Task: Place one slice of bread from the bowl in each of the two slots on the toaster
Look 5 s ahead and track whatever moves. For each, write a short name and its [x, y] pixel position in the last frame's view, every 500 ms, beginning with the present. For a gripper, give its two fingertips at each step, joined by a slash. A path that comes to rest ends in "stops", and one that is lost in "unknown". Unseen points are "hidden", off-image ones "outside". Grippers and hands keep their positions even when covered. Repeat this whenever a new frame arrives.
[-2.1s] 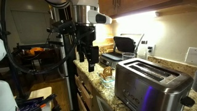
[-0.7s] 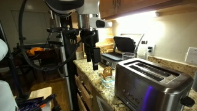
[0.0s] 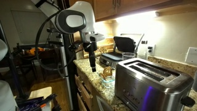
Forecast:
gripper: [94, 71]/[94, 64] [97, 69]/[98, 63] [100, 69]/[102, 63] [102, 72]/[105, 67] [102, 74]/[108, 69] [99, 75]/[106, 70] [99, 74]/[107, 70] [100, 74]/[108, 70] [100, 73]/[108, 70] [100, 75]/[108, 71] [102, 76]/[109, 72]

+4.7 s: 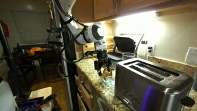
bread slice with holes: [104, 78] [105, 78] [105, 78] [106, 76] [106, 72] [110, 63] [114, 53] [120, 48] [127, 47] [133, 50] [136, 58]
gripper: [101, 75]/[108, 71] [103, 76]/[108, 73] [105, 76]/[107, 75] [106, 75]/[107, 74] [107, 70]/[108, 69] [108, 63]/[109, 63] [111, 53]/[113, 52] [119, 44]/[121, 44] [127, 44]/[129, 43] [131, 47]/[134, 47] [135, 55]/[137, 55]

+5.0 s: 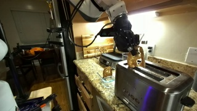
bread slice with holes: [136, 58] [141, 65] [145, 72] [147, 77] stops
gripper: [135, 55]/[137, 55] [140, 60]/[142, 59] [139, 64]/[143, 62] [135, 63]/[145, 60] [131, 57]/[140, 53] [126, 51]/[132, 49] [119, 51]/[123, 50] [115, 51]/[116, 51] [113, 53]/[112, 51] [110, 56]/[107, 53] [107, 60]/[103, 56]

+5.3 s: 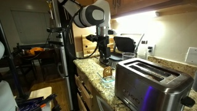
bread slice: [107, 72] [107, 72] [107, 72] [107, 72] [107, 72] [108, 73] [109, 73] [110, 73] [114, 68] [118, 62] [122, 57]
gripper: [107, 62]/[102, 58] [108, 65]/[102, 61] [110, 68]/[104, 63] [110, 70]/[104, 65] [111, 72]/[105, 67] [110, 72]/[107, 69] [110, 70]/[109, 69] [111, 70]/[110, 69] [115, 66]/[114, 65] [119, 60]/[119, 59] [123, 54]/[123, 54]

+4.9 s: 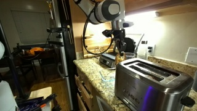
bread slice: [120, 58] [128, 54] [134, 52] [140, 51] [142, 53] [144, 56] [146, 58] [147, 60] [148, 61] hidden hidden
gripper: [122, 56]/[121, 55] [128, 50]/[128, 50] [135, 49]/[135, 48] [141, 47]/[141, 47] [143, 51]/[143, 50] [142, 54]/[143, 53] [146, 55]/[147, 53] [150, 54]/[151, 53] [149, 57]/[149, 56] [146, 61]/[148, 59] [144, 63]/[149, 55]

